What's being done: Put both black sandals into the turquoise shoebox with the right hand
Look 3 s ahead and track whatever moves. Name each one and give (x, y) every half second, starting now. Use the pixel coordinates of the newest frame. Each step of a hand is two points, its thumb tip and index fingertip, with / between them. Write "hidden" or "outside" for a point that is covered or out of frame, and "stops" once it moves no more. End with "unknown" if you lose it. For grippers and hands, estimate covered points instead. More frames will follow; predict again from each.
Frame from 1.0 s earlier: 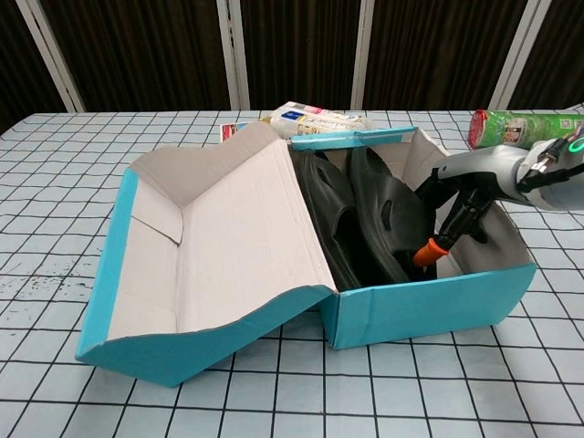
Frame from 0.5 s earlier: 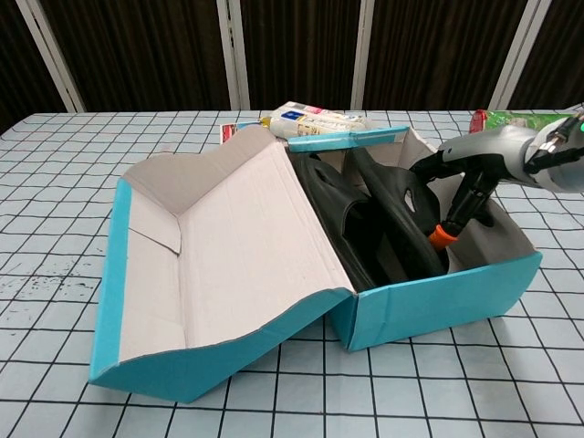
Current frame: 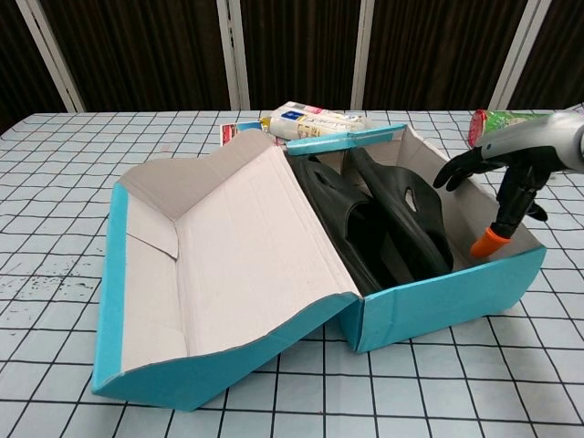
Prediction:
turquoise shoebox: (307, 260) (307, 260) (307, 260) (310, 261) (316, 266) stops
black sandal: (404, 214) (404, 214) (404, 214) (418, 221) stops
robot hand with orange thumb: (474, 253)/(435, 185) (462, 147)/(453, 140) (392, 133)/(393, 174) (383, 195)/(379, 227) (385, 119)/(367, 165) (504, 130)/(461, 103) outside

